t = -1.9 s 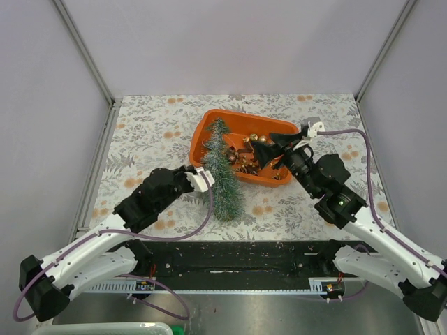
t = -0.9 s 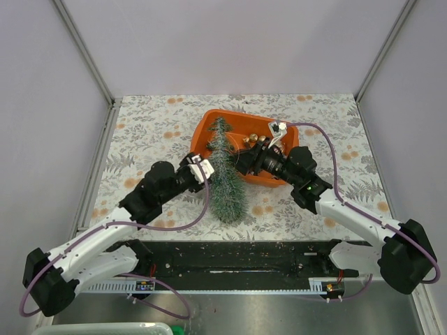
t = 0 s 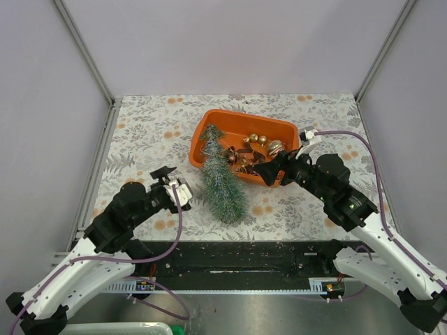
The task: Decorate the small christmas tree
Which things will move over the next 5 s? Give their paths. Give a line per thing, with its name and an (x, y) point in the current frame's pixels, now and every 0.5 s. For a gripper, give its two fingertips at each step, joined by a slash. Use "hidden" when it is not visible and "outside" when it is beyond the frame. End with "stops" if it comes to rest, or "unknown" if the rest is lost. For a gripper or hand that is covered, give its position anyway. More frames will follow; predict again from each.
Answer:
small green christmas tree: (221, 179) (222, 179) (221, 180) (221, 180) (222, 179) (222, 179) (222, 178) (223, 176) (239, 165) (229, 174) (230, 175)
robot's left gripper: (176, 168)/(190, 190) (178, 160)/(193, 188) (184, 132)/(202, 155) (202, 144)/(211, 163) (209, 150)/(212, 158) (206, 148)/(211, 162) (205, 148)/(211, 163) (206, 152)/(209, 159) (202, 156)/(205, 163) (203, 155)/(211, 176) (210, 162)/(216, 186)
robot's right gripper: (255, 165)/(271, 160) (248, 182)/(264, 174) (230, 223)/(246, 205) (227, 212)/(247, 197) (235, 200)/(256, 188) (240, 208)/(262, 195) (229, 226)/(248, 213) (232, 209)/(234, 208) (245, 199)/(245, 199) (242, 205)/(242, 205) (245, 203)/(245, 203)

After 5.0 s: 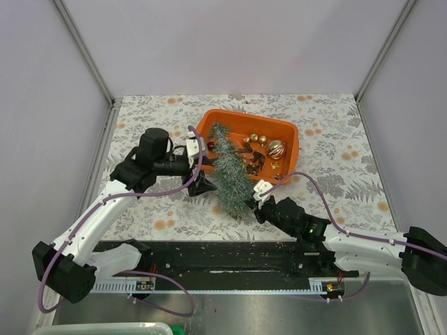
small green christmas tree: (230, 174) (225, 170) (219, 171) (213, 173) (211, 173) (210, 174) (208, 178) (205, 180) stops
small ribbed gold ornament: (246, 140) (246, 140) (246, 140) (246, 140) (246, 140) (246, 140) (246, 140) hidden hidden (238, 134) hidden
robot's left gripper: (212, 164)/(217, 187) (217, 166)/(222, 187) (212, 181)/(213, 185) (202, 186)/(203, 187) (202, 181)/(202, 181) (201, 182)/(201, 182) (198, 186)/(198, 186) (196, 187)/(196, 187) stops
robot's right gripper: (246, 201)/(246, 201) (245, 194)/(245, 194) (235, 190)/(235, 190) (232, 189)/(232, 189) (242, 183)/(260, 165) (246, 131)/(268, 126) (245, 139)/(264, 137) (248, 139)/(261, 138) (249, 138)/(259, 138) (251, 143)/(257, 143) (241, 136)/(251, 136)

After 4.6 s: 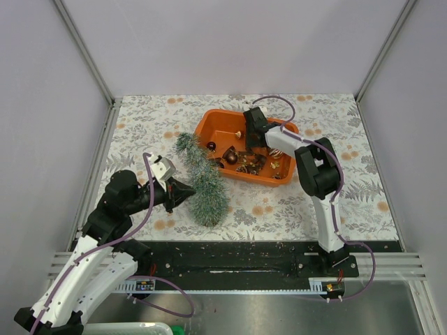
small ribbed gold ornament: (238, 134) hidden hidden hidden (241, 133) (238, 154) (240, 160) (233, 174) (230, 172) (227, 169) (225, 165)
robot's right gripper: (250, 144)/(257, 144) (238, 134)/(248, 134) (232, 135)/(244, 134) (233, 134)/(240, 133) (239, 132)/(246, 132) (238, 153)/(240, 152) (241, 158)/(242, 156) (234, 174)/(234, 171) (231, 170)/(230, 167) (228, 168)/(228, 165) (227, 165)/(226, 162)

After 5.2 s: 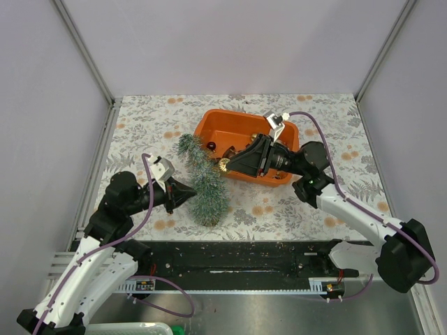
small ribbed gold ornament: (224, 165) (222, 164) (220, 163) (224, 169) (228, 172) (229, 173) (228, 171) (228, 170) (233, 170) (230, 170) (229, 170)
robot's right gripper: (226, 165)/(225, 162) (223, 161)/(222, 158) (220, 160)/(220, 157) (226, 170)/(227, 167) (229, 173)/(229, 170) (231, 173)/(229, 169) (229, 170)/(227, 165) (231, 173)/(230, 168) (235, 171)/(235, 167) (231, 171)/(231, 167) (231, 170)/(230, 167)

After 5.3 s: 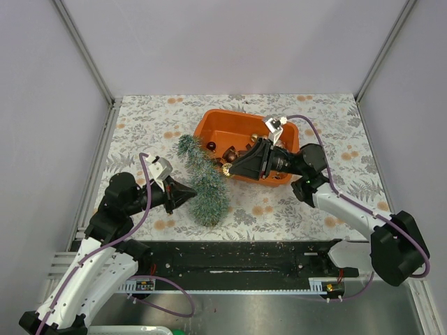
small ribbed gold ornament: (227, 170) (225, 165) (226, 163) (228, 168) (231, 172) (233, 172) (231, 179) (229, 182) (224, 179) (224, 169) (223, 166)
robot's right gripper: (229, 169)/(228, 166) (227, 165)/(226, 161) (227, 164)/(226, 160) (230, 164)/(229, 161) (232, 172)/(231, 169) (236, 171)/(234, 168) (233, 179)/(231, 176) (230, 184)/(228, 181) (224, 179)/(222, 175) (226, 169)/(225, 165) (224, 165)/(222, 162)

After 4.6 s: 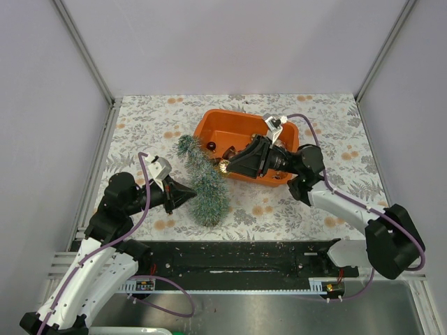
small ribbed gold ornament: (224, 166) (222, 165) (227, 166) (229, 171) (234, 169) (235, 167) (231, 166) (228, 167) (228, 172) (227, 173) (226, 175)
robot's right gripper: (226, 167)/(225, 163) (225, 165)/(223, 162) (229, 164)/(228, 162) (231, 170)/(230, 170) (237, 170)/(235, 168) (236, 168)/(234, 165) (232, 165)/(231, 162) (228, 169)/(226, 166) (232, 171)/(230, 168) (230, 172)/(228, 169) (227, 176)/(225, 173)

